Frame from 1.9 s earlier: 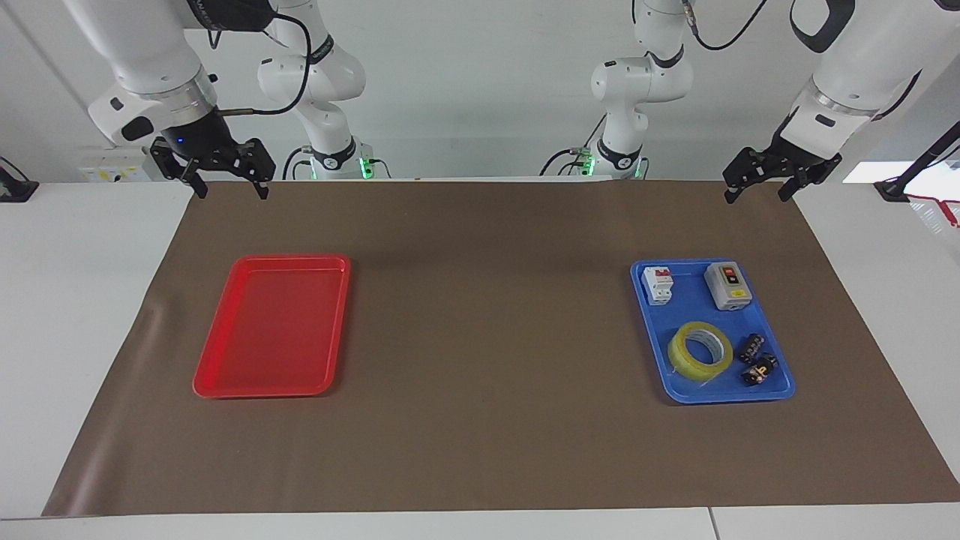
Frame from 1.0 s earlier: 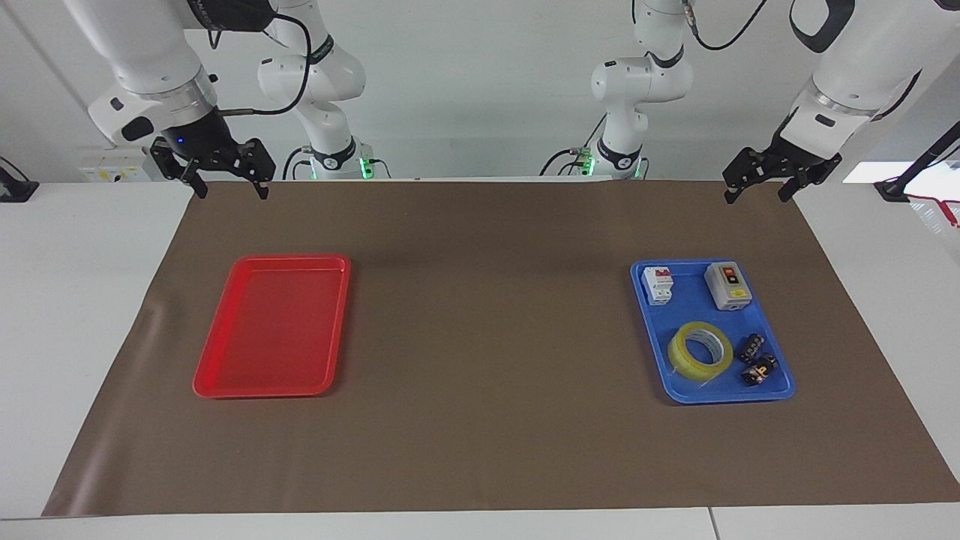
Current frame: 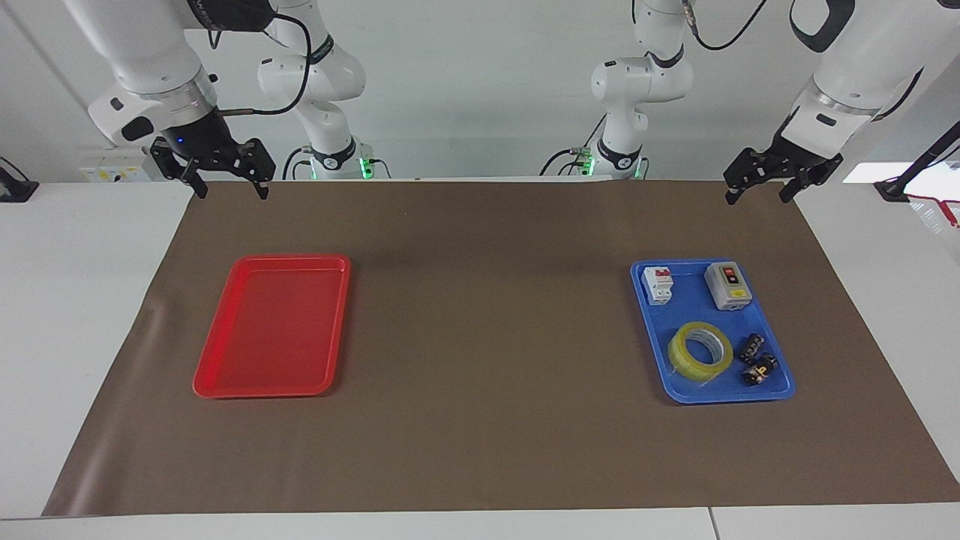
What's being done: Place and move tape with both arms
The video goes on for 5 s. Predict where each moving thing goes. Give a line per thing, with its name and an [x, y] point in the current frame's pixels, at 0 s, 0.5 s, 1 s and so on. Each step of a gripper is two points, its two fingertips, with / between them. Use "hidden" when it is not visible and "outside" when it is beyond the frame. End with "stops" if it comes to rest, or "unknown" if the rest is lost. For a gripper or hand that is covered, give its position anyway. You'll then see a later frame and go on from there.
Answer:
yellow tape roll: [701, 351] [701, 351] [701, 351] [701, 351] [701, 351] [700, 351] [696, 325] [599, 316] [518, 309] [507, 313] [509, 314]
robot's left gripper: [734, 199]/[785, 197] [733, 233]/[782, 230] [717, 302]/[761, 298] [718, 332]/[758, 326] [709, 350]/[747, 344] [716, 348]/[729, 346] [717, 320]/[726, 319] [610, 311]/[618, 309] [532, 305]/[541, 303] [522, 309]/[533, 307] [531, 306]/[569, 297]

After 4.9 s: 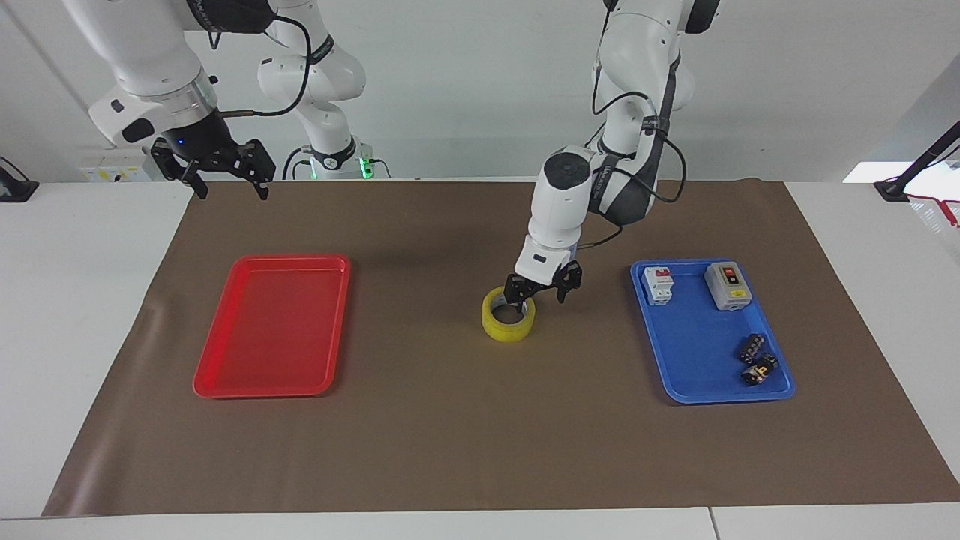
yellow tape roll: [509, 314] [509, 314] [509, 314] [509, 314] [509, 314] [509, 314] [509, 314] [509, 314] [508, 313] [496, 306] [418, 296]
robot's left gripper: [521, 308]/[558, 299] [624, 285]/[667, 277] [710, 247]/[757, 240] [731, 210]/[781, 206] stops
robot's right gripper: [206, 194]/[262, 196] [205, 195]/[262, 195] [204, 197]/[262, 195] [235, 210]/[291, 205] [379, 258]/[429, 247] [451, 304]/[493, 293] [468, 327]/[507, 315] [470, 332]/[508, 318] [481, 331]/[497, 324] [478, 322]/[487, 319] [408, 304]/[418, 302]

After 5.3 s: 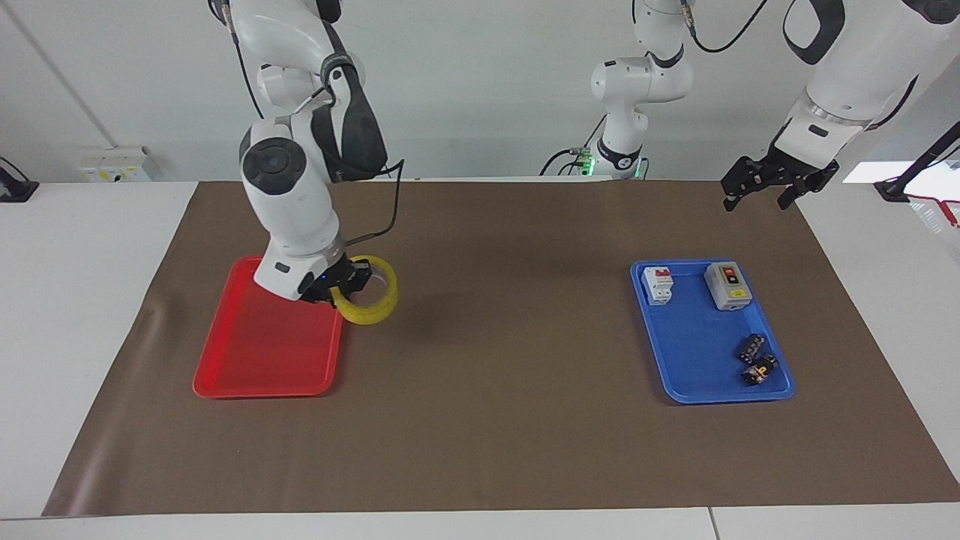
yellow tape roll: [365, 289] [286, 307] stops
robot's right gripper: [335, 305]/[346, 302] [261, 325]/[272, 321] [257, 323]/[267, 319] [258, 325]/[268, 321] [255, 327]/[273, 320] [226, 323]/[274, 314] [236, 276]/[288, 277] [204, 202]/[259, 208] [210, 190]/[266, 195] [207, 187]/[264, 192] [214, 181]/[270, 185]

